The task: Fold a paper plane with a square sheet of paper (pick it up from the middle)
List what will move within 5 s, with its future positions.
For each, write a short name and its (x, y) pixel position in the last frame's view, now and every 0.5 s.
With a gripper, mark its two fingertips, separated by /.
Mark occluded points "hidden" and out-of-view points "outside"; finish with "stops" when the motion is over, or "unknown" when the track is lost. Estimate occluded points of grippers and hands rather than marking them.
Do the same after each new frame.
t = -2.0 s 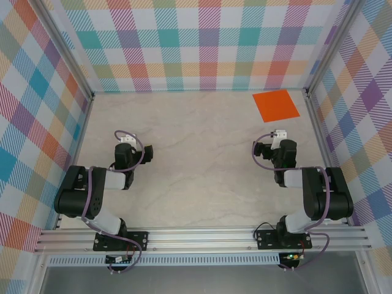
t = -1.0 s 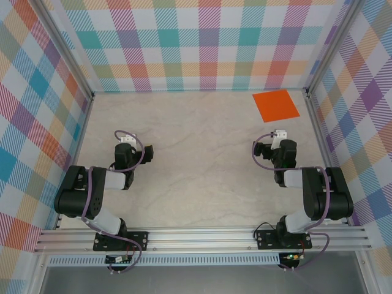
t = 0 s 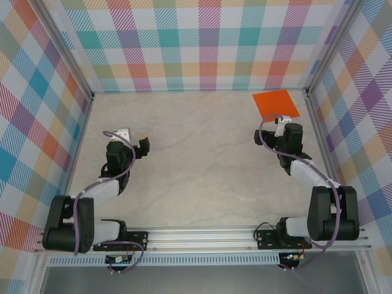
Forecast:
orange square paper sheet: (276, 105) (276, 105) (276, 105) (276, 105) (276, 105) (265, 120) (254, 134) (251, 140) (247, 152) (243, 160) (238, 166)
robot's left gripper: (122, 139)/(143, 138) (112, 129)/(132, 120) (128, 140)/(145, 130) (143, 141)/(159, 132) (154, 142)/(170, 135) (154, 145)/(171, 138) (158, 155)/(174, 149) (158, 159)/(174, 154) (159, 163)/(175, 157) (154, 174)/(170, 167) (149, 180)/(166, 173)
robot's right gripper: (259, 132)/(279, 133) (249, 124)/(266, 130) (245, 116)/(260, 125) (246, 106)/(261, 116) (252, 106)/(267, 116) (250, 120)/(265, 130) (228, 143)/(245, 153) (233, 130)/(251, 138) (237, 144)/(254, 154) (219, 161)/(237, 171) (212, 171)/(232, 175)

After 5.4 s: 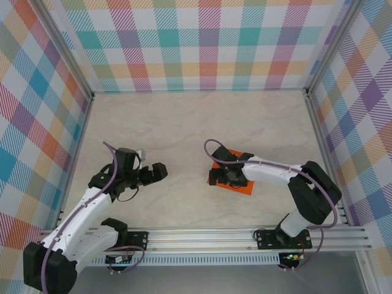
orange square paper sheet: (233, 171) (233, 171) (226, 172) (224, 172) (224, 172) (224, 172) (224, 172) stops
robot's left gripper: (148, 178)/(166, 172) (147, 179)/(166, 173) (148, 178)/(166, 172) (145, 176)/(163, 170) (138, 176)/(157, 169) (150, 172)/(165, 163) (166, 182)/(182, 175) (168, 178)/(185, 173) (171, 174)/(189, 171) stops
robot's right gripper: (215, 180)/(236, 181) (207, 163)/(227, 165) (196, 169)/(215, 169) (202, 164)/(223, 163) (212, 164)/(233, 166) (209, 172)/(228, 174) (208, 172)/(227, 174) (210, 169)/(231, 169) (212, 169)/(233, 172) (208, 169)/(229, 172) (209, 170)/(229, 173)

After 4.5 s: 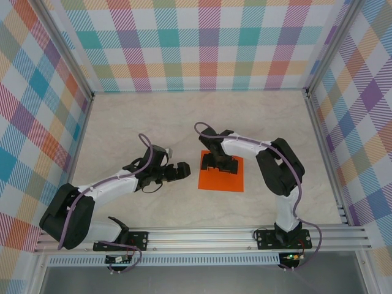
orange square paper sheet: (221, 171) (221, 171) (221, 171) (221, 173) (203, 164) (207, 169) (211, 173) (215, 178) (215, 177) (213, 175) (206, 171)
robot's right gripper: (209, 169)/(229, 172) (209, 170)/(229, 173) (212, 170)/(227, 172) (216, 172)/(222, 172) (203, 164)/(208, 166) (214, 176)/(221, 180) (215, 177)/(224, 181) (216, 177)/(227, 181) (216, 174)/(227, 179) (215, 173)/(223, 177) (203, 167)/(208, 170)

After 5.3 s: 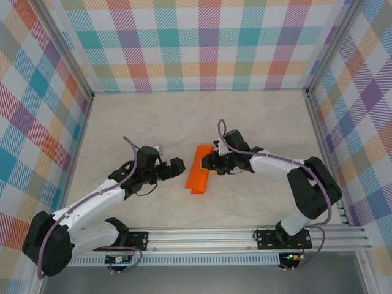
orange square paper sheet: (200, 169) (205, 174) (207, 175) stops
robot's left gripper: (165, 172)/(183, 166) (166, 175)/(184, 169) (169, 176)/(186, 170) (169, 175)/(187, 170) (169, 175)/(186, 170) (169, 175)/(187, 170) (170, 175)/(187, 170) (170, 174)/(188, 169) (173, 174)/(188, 170) (190, 171)/(190, 171) (201, 173)/(201, 173)
robot's right gripper: (200, 167)/(206, 169) (205, 171)/(214, 174) (208, 174)/(219, 177) (208, 173)/(221, 177) (213, 175)/(226, 178) stops

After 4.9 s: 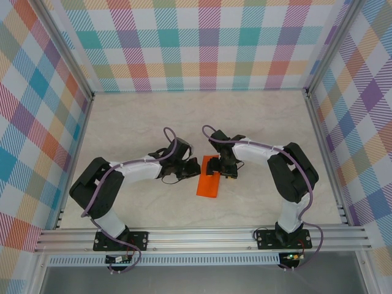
robot's right gripper: (211, 175)/(227, 177) (211, 175)/(227, 177) (212, 174)/(227, 177) (212, 175)/(227, 177) (212, 175)/(227, 177) (212, 175)/(227, 177) (213, 173)/(231, 175) (220, 168)/(220, 168) (214, 172)/(214, 172) (217, 179)/(217, 179) (218, 182)/(218, 182)

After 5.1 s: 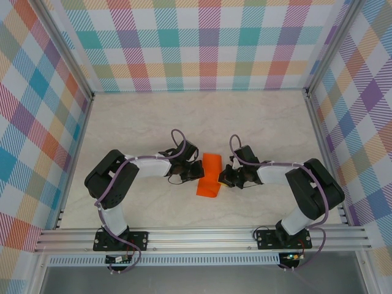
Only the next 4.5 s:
robot's right gripper: (218, 182)/(218, 182) (217, 182)/(217, 182) (218, 184)/(218, 184) (217, 189)/(217, 189) (215, 187)/(215, 187) (216, 193)/(216, 193) (216, 197)/(216, 197) (218, 182)/(218, 182) (220, 178)/(220, 178) (219, 171)/(219, 171)

